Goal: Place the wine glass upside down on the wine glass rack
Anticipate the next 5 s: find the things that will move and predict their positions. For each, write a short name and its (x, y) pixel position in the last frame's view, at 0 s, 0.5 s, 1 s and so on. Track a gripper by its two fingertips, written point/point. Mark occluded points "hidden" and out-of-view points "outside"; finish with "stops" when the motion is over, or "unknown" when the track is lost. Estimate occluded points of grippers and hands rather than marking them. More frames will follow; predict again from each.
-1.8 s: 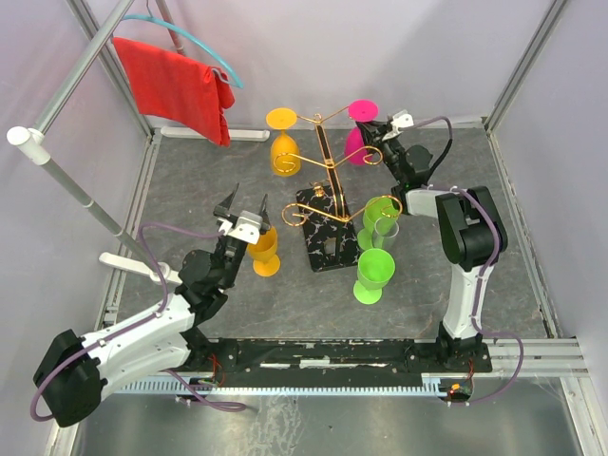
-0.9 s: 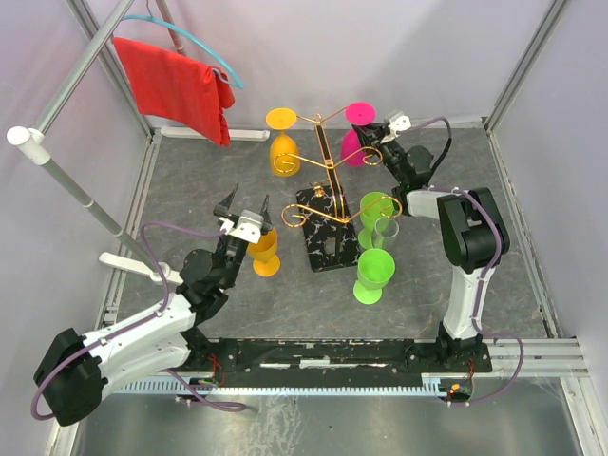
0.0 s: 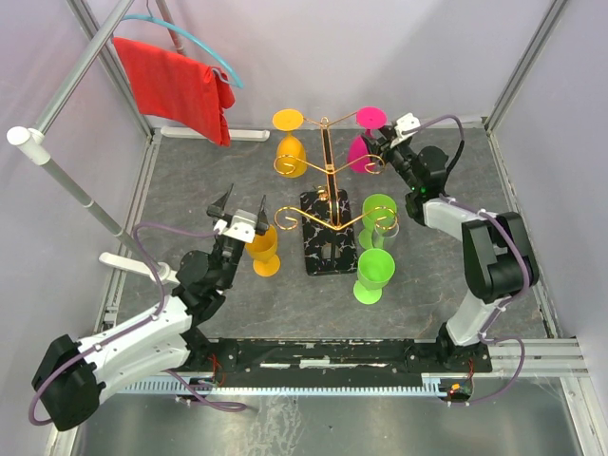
green wine glass: (377, 219) (377, 219) (377, 219) (377, 219) (387, 218) (398, 216) (426, 193) (434, 132) (353, 122) (301, 149) (286, 160)
robot's left gripper: (235, 184)/(264, 194) (229, 184)/(261, 194) (221, 166)/(255, 170) (227, 177)/(260, 179) (231, 178)/(264, 180) (233, 176)/(267, 177) (243, 164)/(279, 161) (259, 161)/(290, 150) (283, 161)/(284, 135) (276, 159)/(268, 136) (277, 160)/(270, 141)
robot's right gripper: (361, 135)/(376, 126) (385, 151)/(405, 144) (400, 180)/(423, 175) (390, 204)/(408, 201) (389, 208)/(402, 206) (404, 208)/(404, 208) (451, 180)/(451, 180) (457, 121)/(457, 121) (376, 111)/(376, 111) (324, 136)/(324, 136) (307, 149)/(307, 149)

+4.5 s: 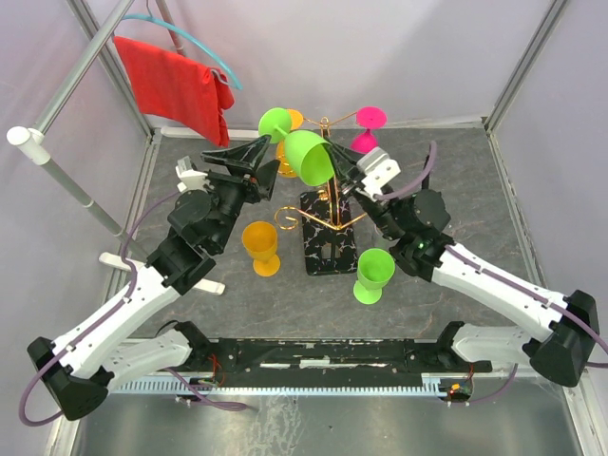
green wine glass: (300, 149) (286, 160) (285, 166) (287, 163) (295, 168) (302, 173) (302, 168) (289, 166) (284, 169) stops
robot's left gripper: (276, 159)/(268, 136) (277, 160)/(270, 141) (274, 155)/(270, 145) (273, 147)/(273, 146) (273, 146)/(273, 146) (255, 136)/(255, 136) (261, 155)/(260, 147) (273, 164)/(271, 154) (276, 161)/(273, 150) (275, 154)/(273, 147) (273, 146)/(273, 146)
robot's right gripper: (322, 137)/(322, 137) (306, 149)/(306, 149) (304, 156)/(304, 156) (308, 154)/(308, 154) (312, 155)/(312, 155) (315, 160)/(315, 160) (319, 155)/(319, 155) (301, 155)/(301, 155) (300, 160)/(300, 160) (295, 164)/(295, 164) (298, 166)/(298, 166)

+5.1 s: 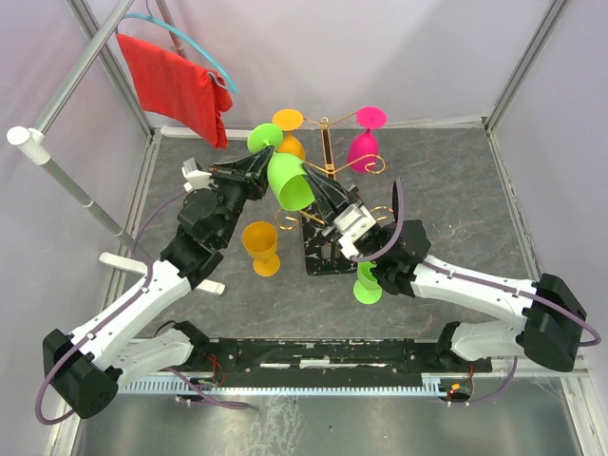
green wine glass: (283, 169) (272, 169) (257, 166) (226, 157) (229, 179) (243, 185) (256, 188) (276, 196) (288, 194) (298, 188) (292, 184)
robot's left gripper: (272, 148)/(272, 148) (254, 144)/(254, 144) (233, 137)/(233, 137) (204, 125)/(204, 124) (215, 150)/(216, 150) (239, 162)/(239, 162) (257, 168)/(258, 169) (276, 181)/(277, 181) (290, 182)/(290, 182) (301, 175)/(301, 175) (291, 168)/(292, 168)
robot's right gripper: (298, 167)/(298, 167) (295, 175)/(302, 168) (294, 184)/(313, 164) (306, 188)/(339, 158) (332, 191)/(368, 163) (340, 204)/(374, 176) (340, 209)/(374, 181) stops

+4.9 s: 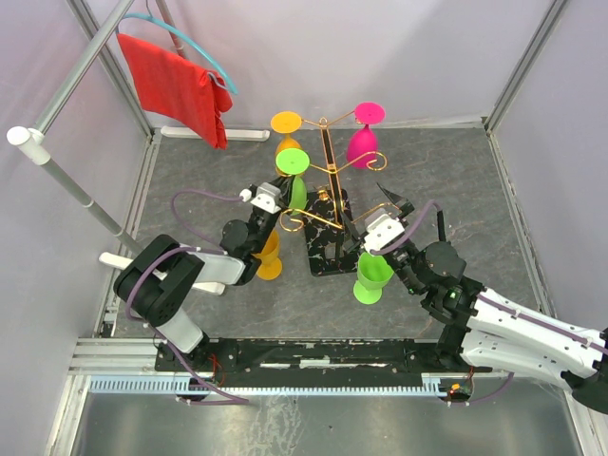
orange wine glass: (264, 252) (264, 252) (264, 252) (264, 252) (264, 252) (264, 252) (264, 252) (261, 247) (256, 238) (247, 203) (248, 150)
robot's left gripper: (293, 169)/(293, 169) (279, 171)/(279, 171) (286, 177)/(289, 179) (272, 174)/(292, 183) (248, 175)/(274, 184) (227, 180)/(255, 185) (224, 205)/(252, 208) (238, 236)/(257, 240) (249, 243)/(249, 243) (202, 192)/(202, 192) (204, 135)/(204, 135)
robot's right gripper: (341, 211)/(374, 184) (340, 212)/(373, 184) (339, 210)/(372, 183) (341, 208)/(375, 183) (351, 194)/(389, 175) (351, 187)/(391, 168) (359, 197)/(398, 178) (372, 203)/(413, 185) (380, 203)/(421, 185) (364, 202)/(404, 185) (307, 186)/(342, 171)

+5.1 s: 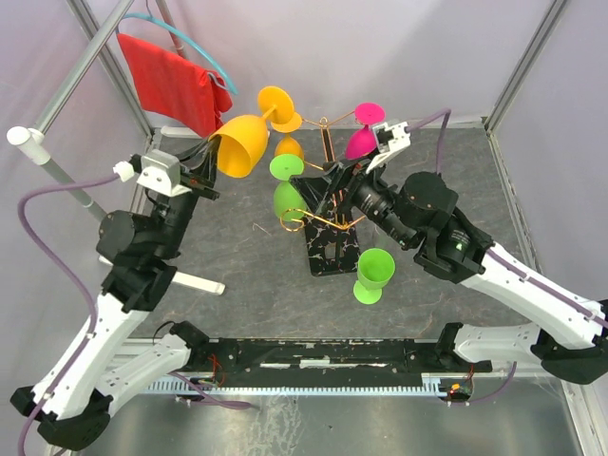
orange wine glass: (249, 134) (249, 124) (245, 126) (247, 132) (248, 136) (245, 140) (245, 141) (247, 141) (249, 140) (264, 135) (351, 117)
robot's left gripper: (220, 133)/(220, 133) (218, 133)/(218, 133) (217, 142)/(217, 142) (215, 146)/(215, 146) (218, 148)/(218, 148) (216, 152)/(216, 152) (214, 157)/(214, 157) (218, 156)/(218, 156) (220, 152)/(227, 154) (209, 161)/(242, 175) (220, 154)/(256, 168)
robot's right gripper: (292, 175)/(322, 163) (298, 138)/(314, 134) (268, 127)/(285, 128) (259, 110)/(273, 112) (252, 111)/(261, 113) (252, 112)/(258, 113) (253, 110)/(259, 111) (255, 109)/(259, 110) (258, 105)/(259, 105) (272, 98)/(272, 98) (353, 79)/(353, 79)

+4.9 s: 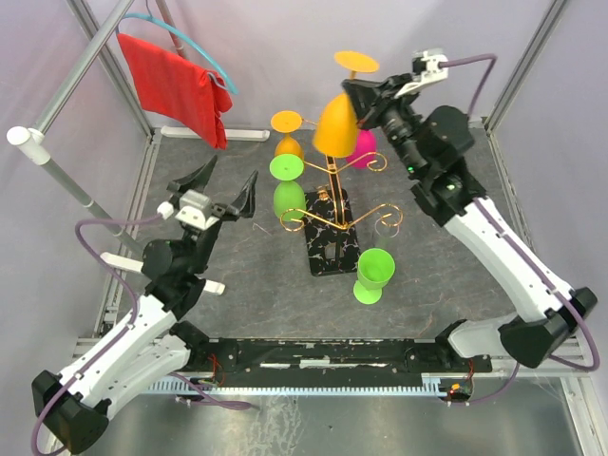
orange wine glass: (340, 113) (444, 147) (422, 173) (403, 187) (392, 187) (382, 190) (370, 187) (370, 182) (380, 179) (376, 182) (373, 185)
robot's right gripper: (348, 80)/(348, 80) (453, 119)/(453, 119) (422, 159)/(422, 159) (398, 170)/(398, 170) (390, 172)/(390, 172) (376, 178)/(376, 178) (367, 175)/(367, 175) (372, 162)/(372, 162) (382, 166)/(382, 166) (374, 170)/(374, 170) (370, 174)/(379, 168)

